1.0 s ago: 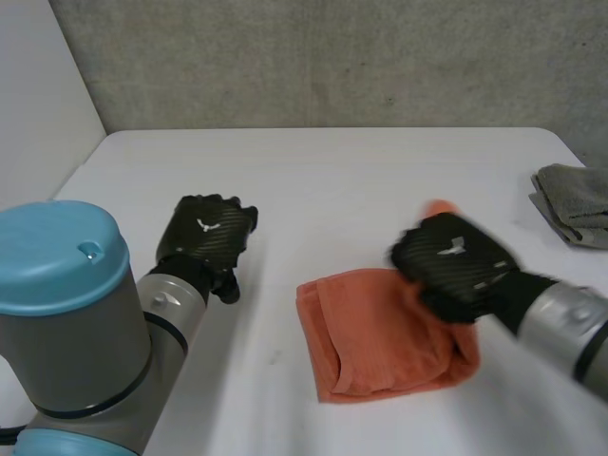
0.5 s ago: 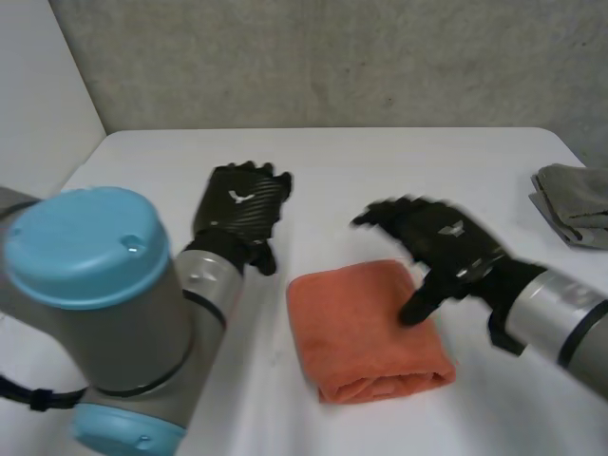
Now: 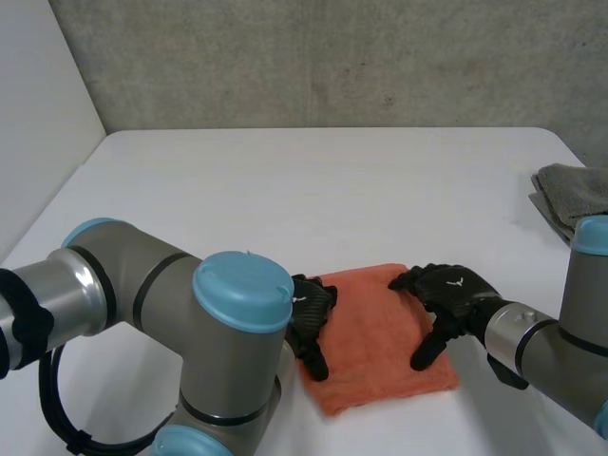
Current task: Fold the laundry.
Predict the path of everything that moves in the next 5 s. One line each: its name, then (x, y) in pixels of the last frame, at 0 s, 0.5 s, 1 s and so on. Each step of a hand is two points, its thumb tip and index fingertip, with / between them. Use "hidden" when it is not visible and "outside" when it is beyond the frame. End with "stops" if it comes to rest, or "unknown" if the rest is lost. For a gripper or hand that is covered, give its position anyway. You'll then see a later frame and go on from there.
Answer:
orange towel: (372, 337) (374, 334) (373, 333) (371, 329) (370, 320) (421, 272) (500, 233) (510, 230) stops
left robot hand: (321, 375)/(333, 291) (307, 303)/(343, 204) (308, 275)/(358, 166) (309, 279)/(357, 169) (311, 279)/(358, 169) (311, 279)/(357, 169) (304, 276)/(348, 168) (299, 277)/(341, 170) stops
right robot hand: (417, 365)/(391, 286) (434, 357)/(395, 264) (411, 402)/(363, 307) (403, 392)/(360, 311) (395, 368)/(361, 304) (434, 294)/(413, 246) (513, 239)/(495, 193) (523, 254)/(496, 197) (521, 276)/(491, 209) (519, 276)/(493, 217) (521, 251)/(504, 209)

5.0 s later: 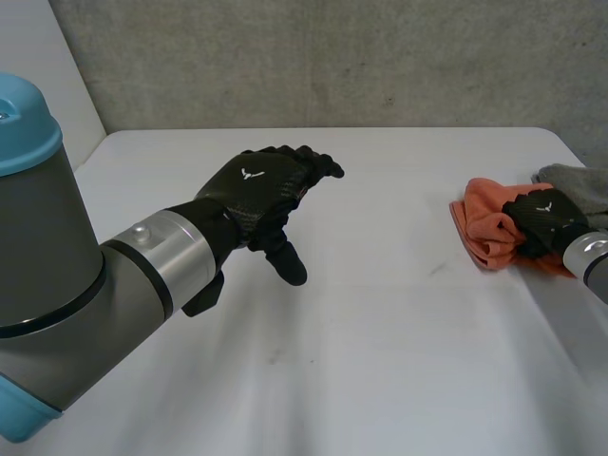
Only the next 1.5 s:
orange towel: (514, 227) (543, 180) (589, 132) (591, 185)
right robot hand: (521, 251)/(504, 209) (543, 200)/(528, 162) outside outside

